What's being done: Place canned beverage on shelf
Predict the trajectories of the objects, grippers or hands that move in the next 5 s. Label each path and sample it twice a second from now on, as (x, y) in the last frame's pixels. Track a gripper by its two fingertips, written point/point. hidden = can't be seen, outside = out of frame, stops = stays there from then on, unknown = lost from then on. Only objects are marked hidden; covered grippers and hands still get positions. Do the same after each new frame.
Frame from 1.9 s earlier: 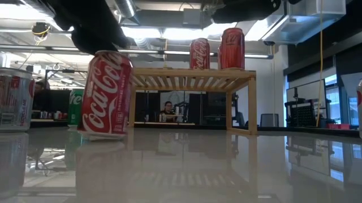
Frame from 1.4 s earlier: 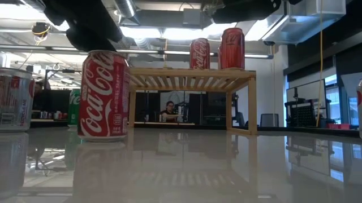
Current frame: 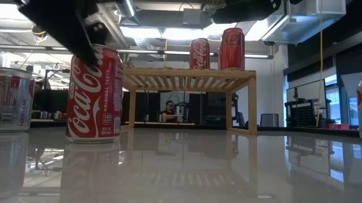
red Coca-Cola can: (94, 94) (90, 86) (146, 39) (193, 8) (196, 34) (199, 39) (201, 45) (203, 48) stops
robot's left gripper: (113, 76)/(96, 65) (113, 83)/(98, 75) outside (196, 3)/outside (199, 34)/(204, 27) (204, 42)/(210, 36) (204, 47)/(210, 42) (204, 47)/(211, 42) (203, 47)/(210, 42) (203, 44)/(211, 40) (204, 29)/(212, 26)
robot's right gripper: (223, 0)/(215, 22) outside/(215, 22) outside outside outside/(262, 9) outside/(259, 14) stops

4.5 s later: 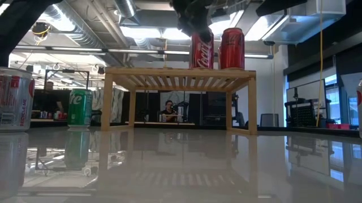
silver Diet Coke can: (11, 100) (11, 100) (11, 100) (11, 100) (11, 100) (11, 100) (29, 95) (52, 90) (75, 85) (106, 83) (119, 94)
robot's left gripper: (203, 44)/(211, 40) (204, 29)/(212, 26) (181, 4)/outside (130, 14)/(133, 3) (55, 45)/(58, 35) (28, 60)/(40, 62) (5, 76)/(15, 83) (14, 86)/(13, 87) (71, 78)/(65, 68) (109, 71)/(93, 65) (125, 81)/(105, 76)
robot's right gripper: (288, 0)/(258, 14) outside/(258, 14) outside/(258, 14) outside/(258, 13) (250, 11)/(237, 25) (247, 18)/(234, 33) (248, 18)/(234, 33) (248, 18)/(234, 33) (241, 14)/(227, 33) (237, 45)/(228, 58) (235, 47)/(227, 60)

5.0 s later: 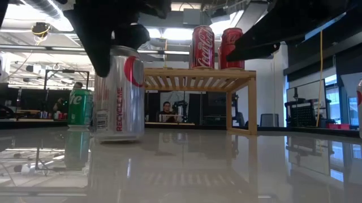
silver Diet Coke can: (119, 94) (123, 95) (127, 96) (128, 96) (128, 96) (123, 96) (122, 96) (122, 96) (118, 97) (113, 97) (111, 97)
robot's left gripper: (125, 81)/(105, 76) (138, 69)/(115, 63) (110, 50)/(89, 43) (66, 82)/outside (100, 123)/(32, 116) (101, 121)/(90, 127) (80, 93)/(85, 90) (88, 83)/(77, 65) (109, 79)/(106, 63) (83, 96)/(79, 91) (63, 105)/(29, 92)
robot's right gripper: (235, 47)/(227, 60) (236, 46)/(227, 60) (232, 41)/(223, 55) (194, 73)/(197, 78) (161, 99)/(177, 97) (150, 95)/(166, 97) (148, 95)/(161, 100) (152, 96)/(171, 97) (143, 89)/(163, 93) (127, 93)/(147, 98) (146, 105)/(167, 94)

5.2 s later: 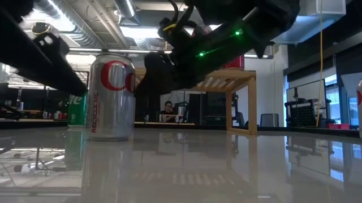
silver Diet Coke can: (111, 97) (100, 96) (99, 96) (97, 96) (94, 96) (88, 95) (88, 95) (88, 95) (88, 95) (88, 95) (91, 95)
robot's left gripper: (85, 93)/(47, 70) (83, 100)/(66, 93) (63, 114)/(56, 113) (67, 95)/(51, 84) (70, 101)/(56, 97) (38, 109)/(6, 97) (69, 1)/outside (107, 2)/outside (117, 26)/outside (112, 59)/(103, 36) (108, 84)/(97, 72)
robot's right gripper: (135, 94)/(157, 90) (125, 91)/(146, 92) (114, 80)/(132, 87) (128, 86)/(151, 85) (120, 86)/(140, 90) (130, 88)/(146, 91) (186, 105)/(178, 101) (203, 115)/(189, 110) (229, 122)/(204, 118) (234, 120)/(207, 118) (233, 120)/(207, 119)

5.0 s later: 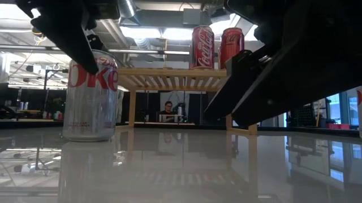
silver Diet Coke can: (91, 95) (104, 68) (137, 23) (160, 23) (171, 42) (174, 49) (174, 50) (174, 52) stops
robot's left gripper: (108, 84)/(97, 72) (115, 71)/(103, 61) (150, 9)/outside (166, 11)/(166, 2) (174, 45)/(174, 40) (177, 49)/(176, 43) (178, 49)/(177, 43) (179, 49)/(177, 43) (178, 48)/(177, 43) (174, 17)/(174, 7) (143, 8)/outside
robot's right gripper: (233, 120)/(207, 119) (235, 121)/(208, 120) (263, 121)/(220, 123) (269, 150)/(231, 138) (254, 157)/(227, 147) (247, 154)/(225, 146) (248, 155)/(225, 146) (247, 154)/(224, 145) (248, 155)/(224, 145) (255, 152)/(227, 145) (310, 117)/(266, 126)

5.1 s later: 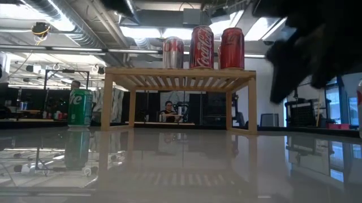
silver Diet Coke can: (361, 108) (361, 108) (361, 108) (361, 108) (358, 107) (334, 105) (280, 93) (228, 80) (200, 82) (197, 92) (196, 98)
robot's left gripper: (135, 15)/outside (128, 58)/(113, 42) (129, 57)/(113, 40) (129, 56)/(113, 40) (130, 54)/(114, 37) (130, 54)/(115, 36) (131, 52)/(115, 34) (130, 51)/(111, 32) (135, 63)/(118, 46) (137, 65)/(120, 49) (137, 66)/(120, 50)
robot's right gripper: (313, 90)/(275, 105) (343, 58)/(339, 59) outside outside outside (343, 82)/(342, 88) (294, 75)/(288, 82) (232, 50)/(228, 60) (201, 52)/(197, 61) (203, 71)/(198, 75) (199, 70)/(193, 75)

